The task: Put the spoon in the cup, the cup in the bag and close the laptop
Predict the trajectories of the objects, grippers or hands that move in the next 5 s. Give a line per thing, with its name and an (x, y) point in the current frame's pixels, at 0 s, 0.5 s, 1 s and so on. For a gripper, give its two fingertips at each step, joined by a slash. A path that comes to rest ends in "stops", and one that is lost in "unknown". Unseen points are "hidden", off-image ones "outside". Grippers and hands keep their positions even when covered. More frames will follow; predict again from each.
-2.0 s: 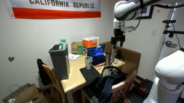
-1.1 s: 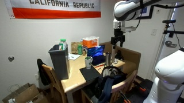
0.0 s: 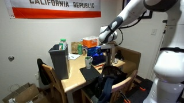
dark-handled spoon: (101, 68) (101, 68) (101, 68) (101, 68) (101, 68) (101, 68) (101, 68) (103, 68) (105, 68) (105, 66) (107, 58)
gripper: (107, 56)/(100, 57) (110, 60)/(103, 61) (110, 63)/(103, 64) (109, 65)/(103, 66) (110, 67)/(104, 68) (108, 65)/(103, 66) (109, 65)/(103, 67) (108, 66)/(104, 67) (107, 67)/(106, 67) (105, 67)/(104, 67) (104, 61)/(103, 61)

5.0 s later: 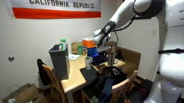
dark-handled spoon: (107, 58) (111, 50) (113, 49) (112, 52) (112, 52) (112, 52) (111, 53) (111, 53) (110, 53) (111, 54) hidden
gripper: (104, 61)/(103, 61) (113, 49)/(111, 49) (115, 50)/(114, 50) (113, 52)/(112, 52) (113, 51)/(112, 51) (114, 51)/(113, 51) (114, 53)/(113, 53) (112, 53)/(111, 53) (112, 53)/(111, 53) (112, 54)/(111, 54) (113, 53)/(109, 54)

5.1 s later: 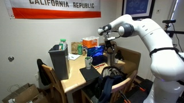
stainless steel cup: (111, 59) (111, 59) (111, 59) (111, 59) (111, 59) (111, 59) (112, 59) (114, 58) (114, 56) (116, 57) (115, 63)
gripper: (113, 52)/(108, 53) (112, 50)/(106, 51) (109, 48)/(103, 50) (110, 51)/(105, 54) (111, 54)/(106, 56) (111, 55)/(107, 57) (111, 56)/(110, 57) (111, 54)/(111, 54) (111, 52)/(110, 52) (112, 52)/(112, 52) (112, 59)/(111, 60)

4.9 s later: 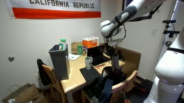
stainless steel cup: (115, 62) (115, 67) (114, 72) (114, 74) (114, 75) (112, 75) (111, 73) stops
gripper: (112, 59)/(111, 59) (109, 63)/(109, 63) (111, 69)/(111, 69) (113, 71)/(112, 72) (115, 71)/(112, 73) (116, 68)/(110, 71) (115, 58)/(109, 61) (109, 49)/(103, 52) (102, 45)/(96, 47) (99, 44)/(93, 45) (99, 45)/(94, 46)

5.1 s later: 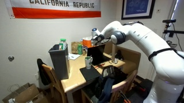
gripper: (99, 46)/(94, 46) (99, 47)/(94, 48) (99, 45)/(94, 47) (100, 43)/(95, 46) (100, 43)/(95, 46) (99, 45)/(94, 48) (99, 44)/(94, 46) (98, 44)/(93, 46) (99, 46)/(94, 48) (99, 46)/(94, 48) (100, 48)/(95, 50)

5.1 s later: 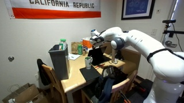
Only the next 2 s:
gray laptop: (99, 56) (100, 60) stops
gripper: (100, 48)/(95, 50) (102, 56)/(97, 58) (105, 61)/(100, 64) (105, 57)/(100, 59) (105, 47)/(100, 49)

